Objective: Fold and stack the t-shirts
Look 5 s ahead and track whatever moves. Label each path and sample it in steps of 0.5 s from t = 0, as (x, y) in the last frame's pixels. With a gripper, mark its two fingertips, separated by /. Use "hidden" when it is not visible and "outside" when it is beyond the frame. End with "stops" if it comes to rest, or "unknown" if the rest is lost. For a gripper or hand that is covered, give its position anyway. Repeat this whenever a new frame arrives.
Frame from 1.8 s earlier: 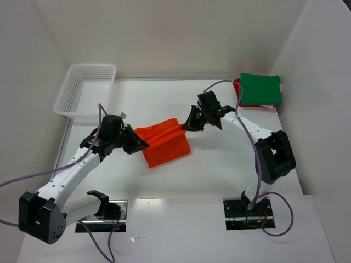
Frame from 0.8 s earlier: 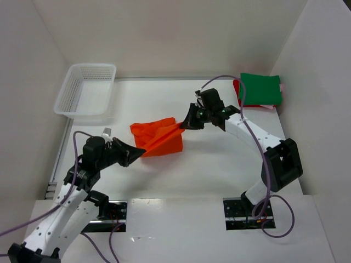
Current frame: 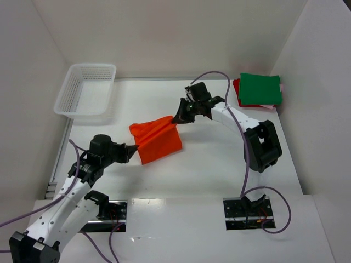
left gripper: (139, 145)/(138, 147) (135, 141)/(135, 145) (139, 113)/(129, 130) (148, 126)/(134, 137) (157, 139)/(138, 145) (166, 153)/(142, 153) (166, 150)/(147, 151) (166, 148)/(148, 151) stops
right gripper: (171, 122)/(173, 123) (168, 121)/(170, 123) (169, 108)/(173, 110) (172, 111)/(176, 113) (175, 114)/(180, 116) (178, 117)/(183, 119) stops

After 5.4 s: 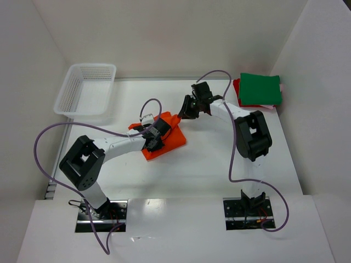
left gripper: (163, 146)/(151, 151) (163, 144)/(152, 150) (156, 136)/(150, 140) (148, 131)/(145, 133) (144, 129)/(138, 134) (145, 124)/(133, 135) (131, 126)/(124, 138) (131, 129)/(126, 138) (134, 132)/(130, 140) (137, 135)/(134, 143) (138, 144)/(135, 150)
right gripper: (178, 116)/(182, 118) (178, 115)/(184, 118) (177, 115)/(181, 117) (175, 111)/(177, 113) (172, 105)/(174, 107) (173, 107)/(176, 109) (175, 116)/(177, 118) (159, 127)/(161, 128) (149, 127)/(151, 129) (143, 124)/(145, 125) (142, 124)/(144, 125)

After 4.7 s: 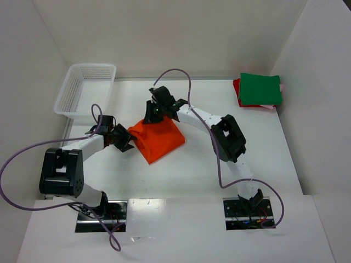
left gripper: (138, 139)/(134, 147) (139, 147)/(135, 153) (141, 153)/(138, 158) (137, 137)/(132, 143) (138, 149)/(133, 155) (138, 144)/(135, 149) (140, 145)/(135, 149) (140, 149)/(135, 153) (141, 146)/(137, 150) (142, 146)/(137, 150) (141, 143)/(137, 148)
right gripper: (143, 123)/(145, 124) (142, 125)/(144, 126) (141, 125)/(143, 127) (145, 131)/(147, 132) (145, 133)/(147, 134) (143, 132)/(145, 133) (143, 131)/(145, 133) (143, 130)/(145, 132) (142, 131)/(144, 133) stops

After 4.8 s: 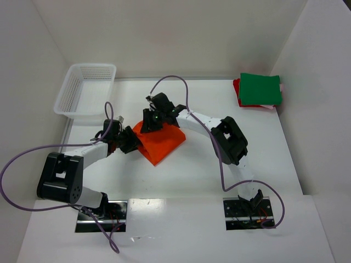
left gripper: (142, 144)/(137, 149) (140, 141)/(136, 145) (138, 138)/(135, 142) (137, 135)/(134, 138) (136, 140)/(134, 142) (147, 118)/(145, 120) (149, 126)/(146, 128) (151, 125)/(147, 128) (149, 126)/(145, 129) stops
right gripper: (140, 132)/(144, 133) (140, 134)/(144, 135) (140, 136)/(143, 138) (140, 139)/(143, 140) (141, 145)/(144, 146) (158, 111)/(164, 114) (162, 129)/(166, 130) (163, 132)/(166, 133) (159, 124)/(162, 126) (160, 117)/(162, 119) (165, 111)/(167, 112)

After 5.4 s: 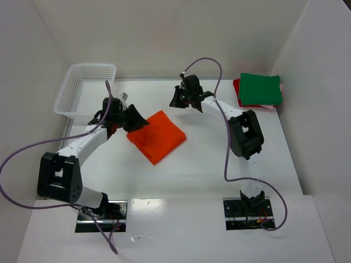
orange t-shirt: (157, 137) (157, 137) (157, 137) (159, 139) (162, 140) (167, 138) (172, 136) (170, 137) (169, 137) stops
left gripper: (149, 123)/(143, 127) (148, 138)/(138, 145) (146, 142)/(134, 152) (150, 139)/(137, 149) (155, 135)/(141, 143) (156, 132)/(142, 138) (156, 132)/(143, 137) (160, 130)/(147, 135) (159, 133)/(146, 139) (157, 138)/(143, 143) (156, 138)/(142, 143)
right gripper: (169, 105)/(172, 107) (167, 118)/(169, 120) (169, 124)/(171, 125) (172, 133)/(175, 134) (177, 139)/(179, 141) (182, 137)/(185, 138) (187, 131)/(189, 133) (185, 135)/(187, 136) (185, 132)/(193, 135) (184, 130)/(197, 136) (177, 132)/(192, 137)

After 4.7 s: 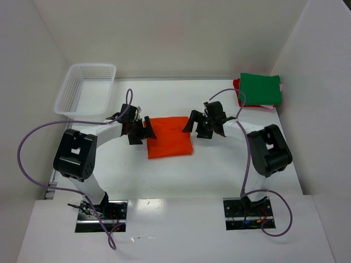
orange t-shirt: (169, 137) (166, 137) (164, 136) (177, 125) (205, 99) (225, 89) (243, 79) (255, 79) (258, 79) (261, 80) (259, 85)
left gripper: (156, 139)/(143, 144) (156, 138)/(142, 143) (154, 136)/(140, 141) (150, 126)/(136, 131) (148, 121)/(134, 125) (148, 126)/(134, 130) (148, 127)/(134, 132) stops
right gripper: (183, 131)/(197, 137) (172, 133)/(188, 137) (174, 135)/(184, 137) (189, 123)/(192, 124) (214, 93)/(216, 95) (232, 81)/(235, 84) (247, 71)/(250, 74) (265, 75)/(268, 77) (269, 74)/(272, 77) (270, 74)/(274, 76) (260, 72)/(273, 76)

